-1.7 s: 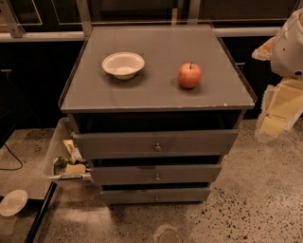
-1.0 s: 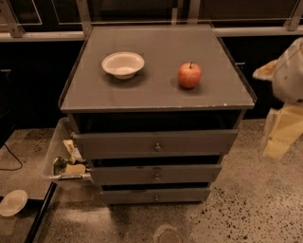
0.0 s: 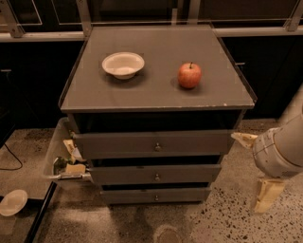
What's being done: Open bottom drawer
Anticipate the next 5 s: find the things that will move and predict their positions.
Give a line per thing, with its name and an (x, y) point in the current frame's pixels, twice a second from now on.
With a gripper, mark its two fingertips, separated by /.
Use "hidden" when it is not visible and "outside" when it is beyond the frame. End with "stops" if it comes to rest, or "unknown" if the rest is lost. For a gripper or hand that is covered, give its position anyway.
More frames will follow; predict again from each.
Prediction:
robot gripper: (232, 135)/(258, 211) (226, 148)/(248, 220) (220, 160)/(238, 229) (211, 175)/(228, 238) (204, 185)/(221, 241) (202, 186)/(219, 241) (201, 187)/(218, 241) (197, 189)/(213, 239) (194, 189)/(209, 235) (193, 184)/(207, 227) (192, 183)/(204, 225)

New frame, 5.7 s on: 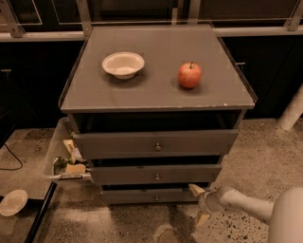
robot gripper: (189, 185)/(198, 225) (189, 184)/(195, 224) (188, 184)/(193, 222) (187, 184)/(191, 220) (187, 184)/(190, 218) (187, 184)/(188, 215) (186, 184)/(185, 210) (184, 186)/(183, 203) (183, 192)/(183, 206) (182, 191)/(183, 205) (183, 189)/(183, 203)

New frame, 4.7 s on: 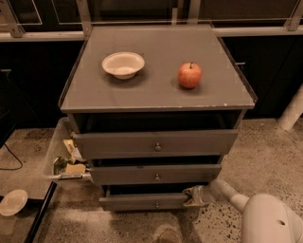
gray wooden drawer with a knob: (155, 198) (155, 197) (155, 199) (155, 202) (155, 202) (155, 202) (155, 202) (155, 204) (156, 208) (156, 211) (156, 211)
robot gripper: (182, 191)/(183, 205) (184, 190)/(184, 204) (186, 193)/(187, 207) (189, 197)/(189, 211) (188, 197)/(189, 211) (189, 197)/(190, 213) (189, 196)/(192, 218) (193, 198)/(198, 229) (195, 208)/(198, 229) (197, 215)/(198, 230) (197, 215)/(200, 233)

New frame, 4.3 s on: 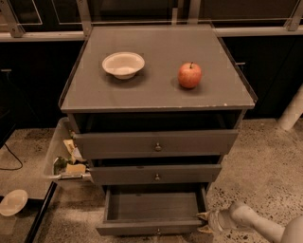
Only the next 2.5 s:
robot gripper: (197, 215)/(198, 229) (197, 215)/(199, 232) (197, 216)/(201, 235) (198, 214)/(204, 238) (202, 208)/(212, 240) (206, 202)/(220, 241)

